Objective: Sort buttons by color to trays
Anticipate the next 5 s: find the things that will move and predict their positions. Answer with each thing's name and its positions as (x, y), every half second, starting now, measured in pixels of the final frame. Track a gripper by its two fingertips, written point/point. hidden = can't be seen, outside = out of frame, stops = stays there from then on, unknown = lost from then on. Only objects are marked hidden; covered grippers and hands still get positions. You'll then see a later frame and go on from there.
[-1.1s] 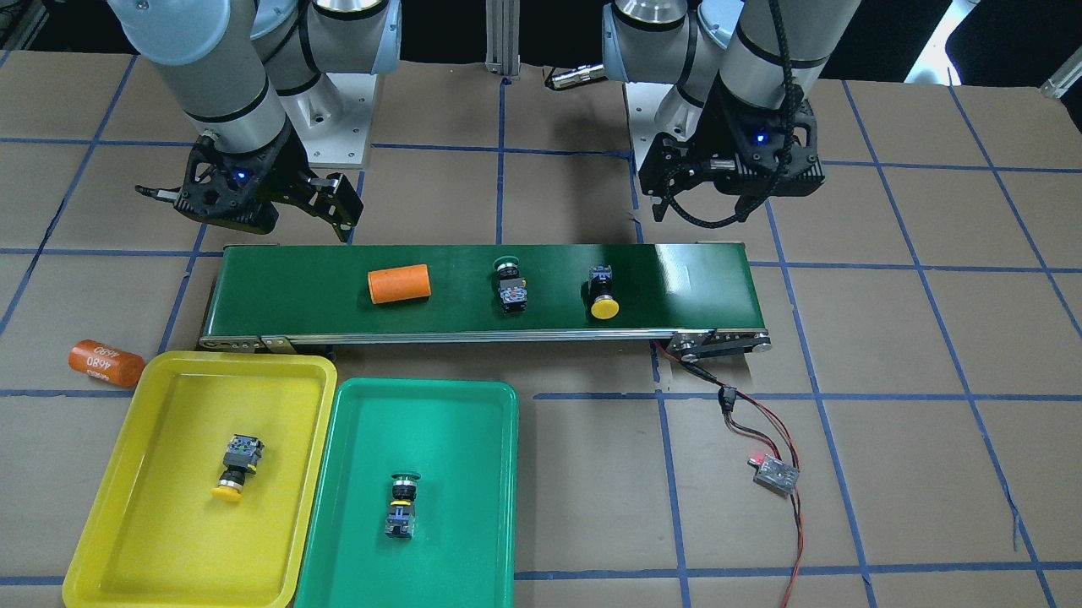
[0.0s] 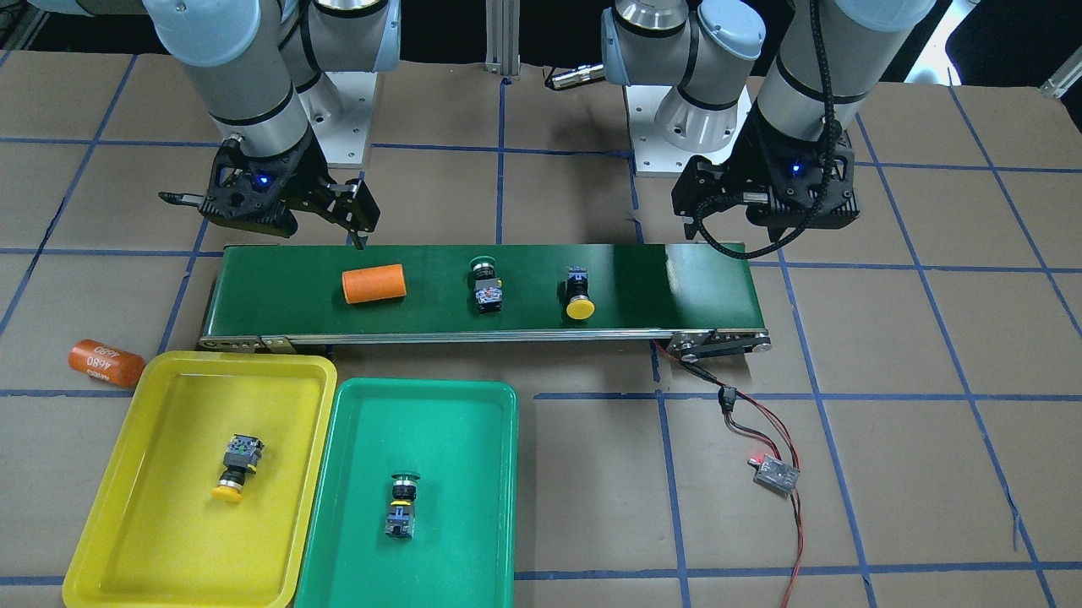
plain orange cylinder: (374, 284) (358, 285) (342, 285) (329, 284) (321, 284) hidden hidden hidden hidden (245, 285) (232, 283)
green push button: (485, 284) (471, 285) (457, 285) (445, 286) (429, 317) (406, 389) (383, 462) (371, 490) (364, 492) stops
yellow push button: (578, 294) (563, 294) (549, 294) (535, 294) (522, 294) (509, 294) (495, 294) (482, 294) (469, 294) (457, 294) (446, 295)
robot's right gripper: (363, 247)/(296, 236) (408, 267)/(344, 258) (468, 294)/(408, 284) (470, 293)/(413, 282) (450, 289)/(420, 283) (415, 336)/(387, 331) (384, 457)/(355, 450) (397, 455)/(335, 440) (395, 344)/(329, 329) (435, 271)/(372, 262) (463, 271)/(403, 266)

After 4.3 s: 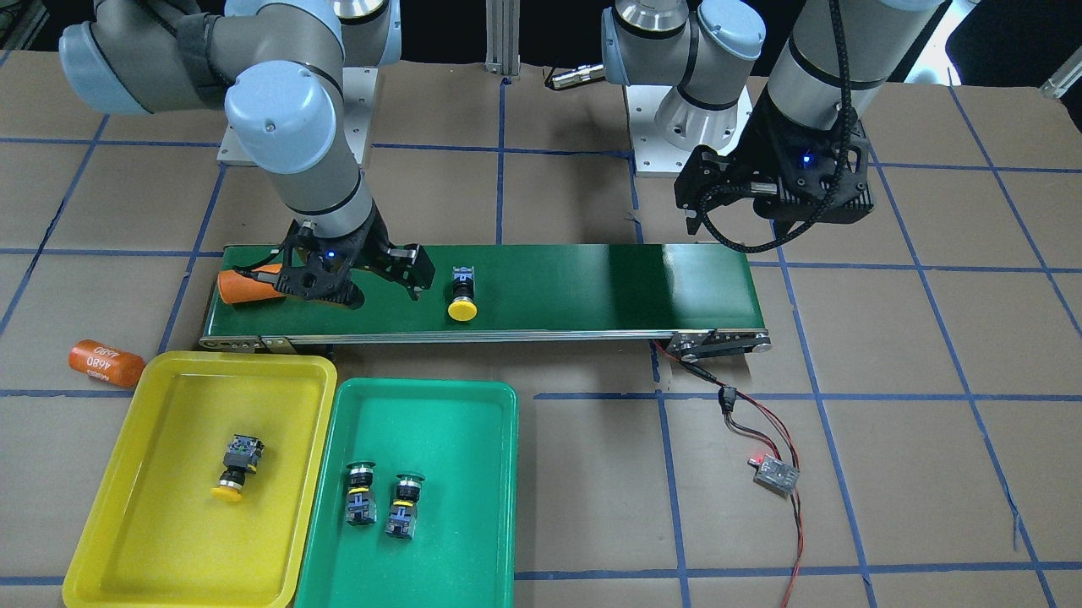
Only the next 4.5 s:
plain orange cylinder: (250, 285) (237, 284) (224, 283) (196, 299) (158, 330) stops
yellow push button: (462, 294) (451, 295) (440, 295) (408, 311) (302, 372) (240, 425) (197, 470) (171, 498) stops
robot's right gripper: (414, 292)/(350, 280) (456, 261)/(395, 255) (461, 290)/(413, 285) (438, 302)/(417, 299) (341, 364)/(316, 360) (219, 443)/(192, 438) (203, 447)/(149, 434) (216, 294)/(139, 276) (279, 207)/(201, 195) (285, 184)/(207, 172)

